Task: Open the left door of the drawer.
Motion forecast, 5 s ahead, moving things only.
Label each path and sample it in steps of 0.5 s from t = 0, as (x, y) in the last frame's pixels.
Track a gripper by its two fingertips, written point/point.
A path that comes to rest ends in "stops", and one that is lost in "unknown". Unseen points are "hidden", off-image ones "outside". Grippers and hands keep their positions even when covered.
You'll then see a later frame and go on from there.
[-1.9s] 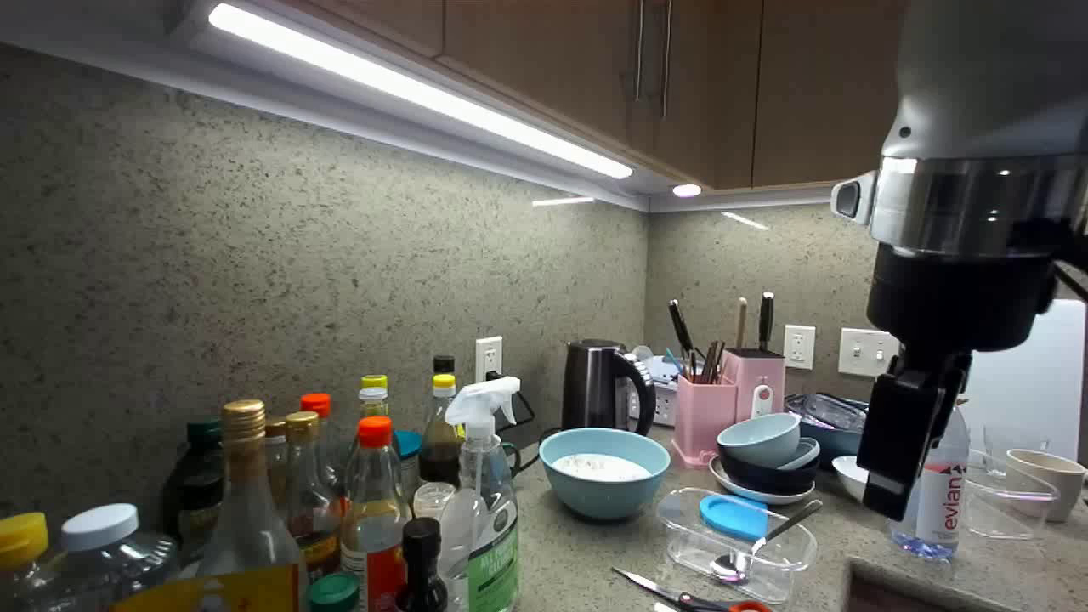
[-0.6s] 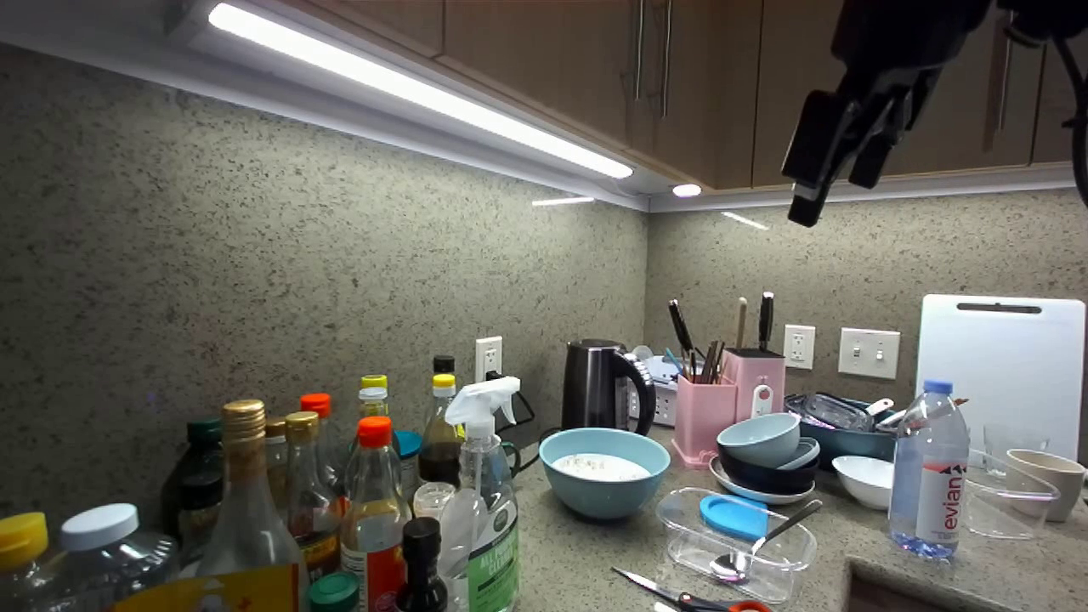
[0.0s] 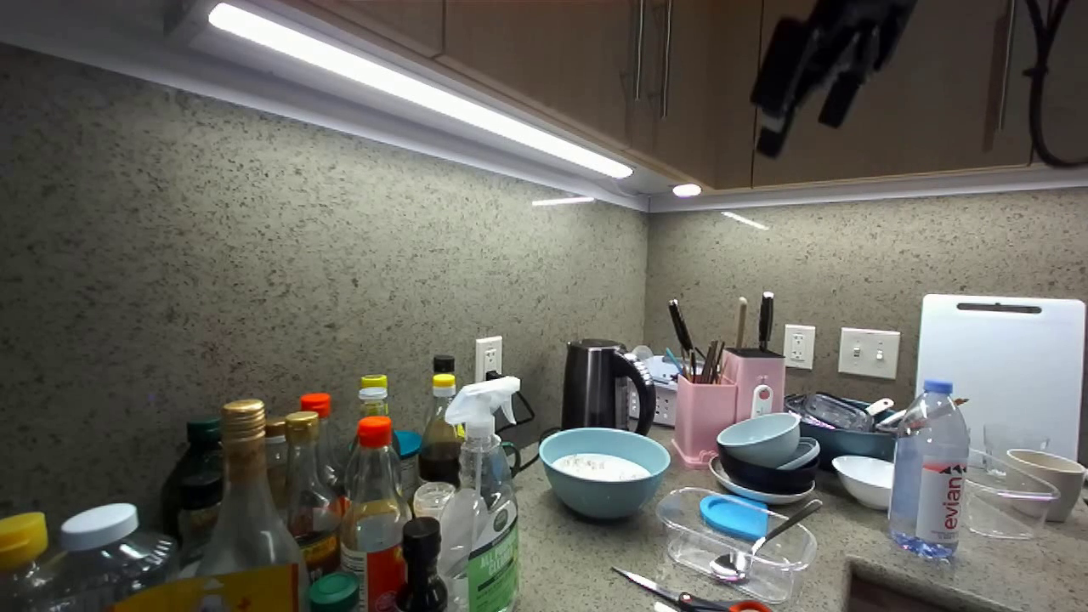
black robot gripper: (767, 153)/(830, 124) (720, 2)/(784, 0) (707, 3)/(770, 0) outside outside outside outside (626, 0)/(685, 5) (619, 19)/(680, 22) (615, 31)/(676, 36) (614, 36)/(670, 41)

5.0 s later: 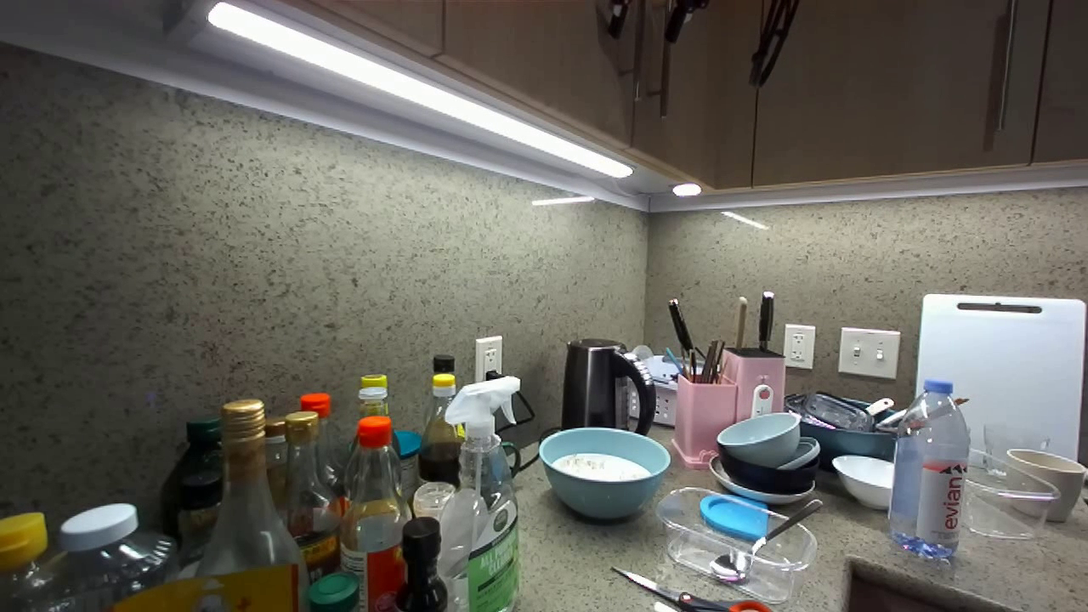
black robot gripper: (614, 36)/(670, 41) (616, 38)/(661, 44) (622, 46)/(649, 48) (626, 51)/(641, 51) outside outside outside outside (643, 0)/(712, 3) (632, 11)/(702, 17) (617, 25)/(689, 35)

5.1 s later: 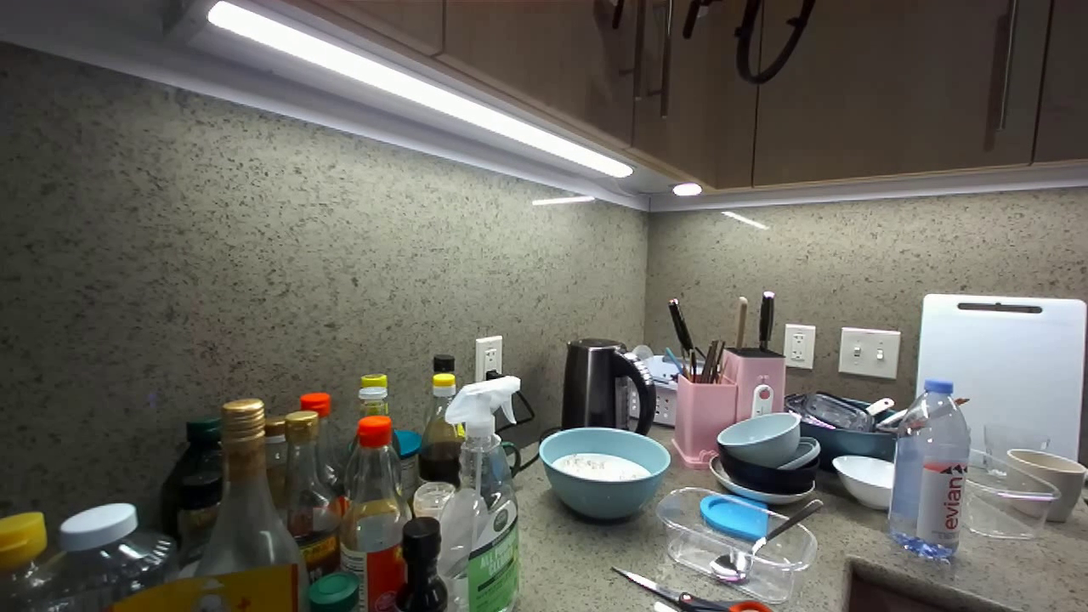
brown wooden cabinet door with metal handle: (551, 53) (551, 53) (551, 53) (551, 53) (551, 53) (555, 53) (562, 53) stops
black robot gripper: (615, 27)/(687, 37) (609, 26)/(672, 43) (605, 24)/(658, 47) (609, 29)/(647, 57) (619, 45)/(639, 61) (637, 51)/(651, 57) (652, 49)/(664, 51) (664, 43)/(677, 45) (672, 39)/(685, 41) (665, 43)/(677, 44) (662, 44)/(675, 46)

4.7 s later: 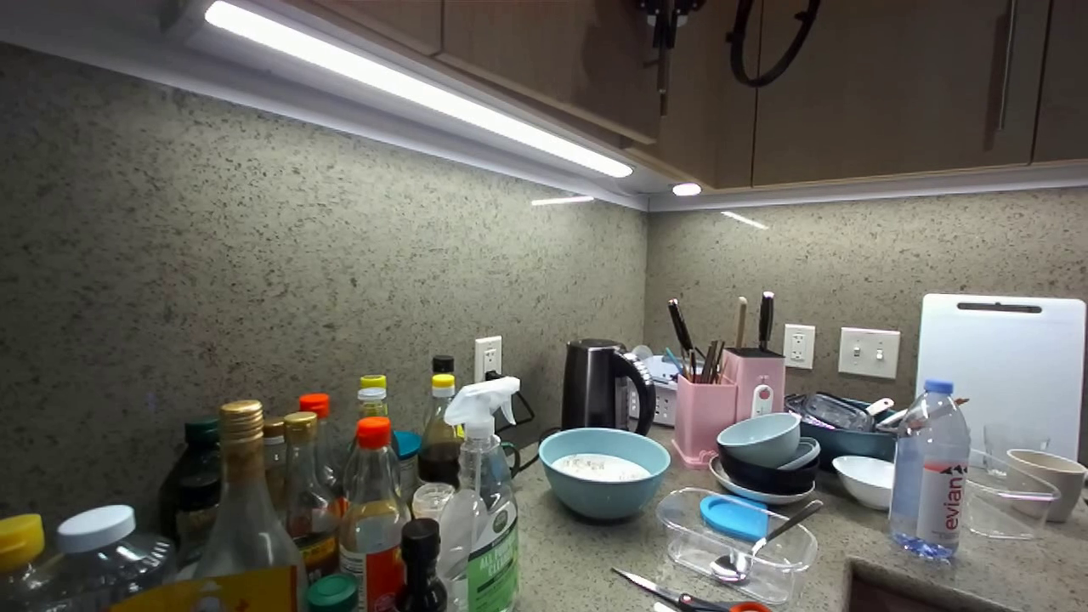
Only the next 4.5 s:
brown wooden cabinet door with metal handle: (564, 53) (569, 51) (587, 50) (590, 49) (605, 48) (617, 46) (626, 44) (634, 43) (628, 43) (624, 44)
black robot gripper: (658, 46)/(670, 48) (666, 43)/(679, 44) (694, 29)/(709, 31) (701, 27)/(715, 29) (727, 11)/(742, 12) (745, 4)/(763, 5) (758, 3)/(778, 3) (770, 2)/(792, 2) outside outside

